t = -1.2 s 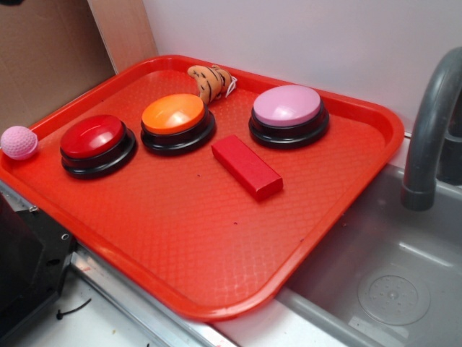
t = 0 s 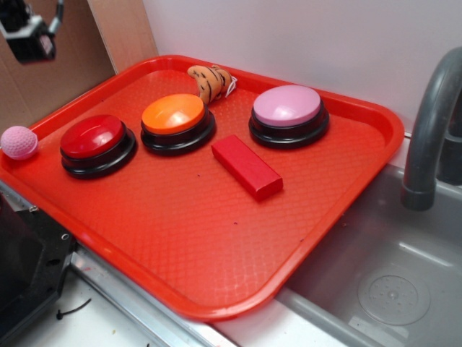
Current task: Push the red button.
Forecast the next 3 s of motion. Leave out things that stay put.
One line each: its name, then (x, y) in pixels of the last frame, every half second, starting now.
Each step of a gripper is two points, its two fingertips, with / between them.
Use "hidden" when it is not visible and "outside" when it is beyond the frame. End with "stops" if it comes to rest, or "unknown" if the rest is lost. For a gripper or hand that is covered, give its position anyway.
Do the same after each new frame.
robot's right gripper: outside/(43, 60) (28, 101)/(76, 103) (81, 111)/(115, 125) (83, 118)/(116, 135) (51, 77)/(86, 91) (36, 56)/(72, 69) (29, 54)/(64, 67)

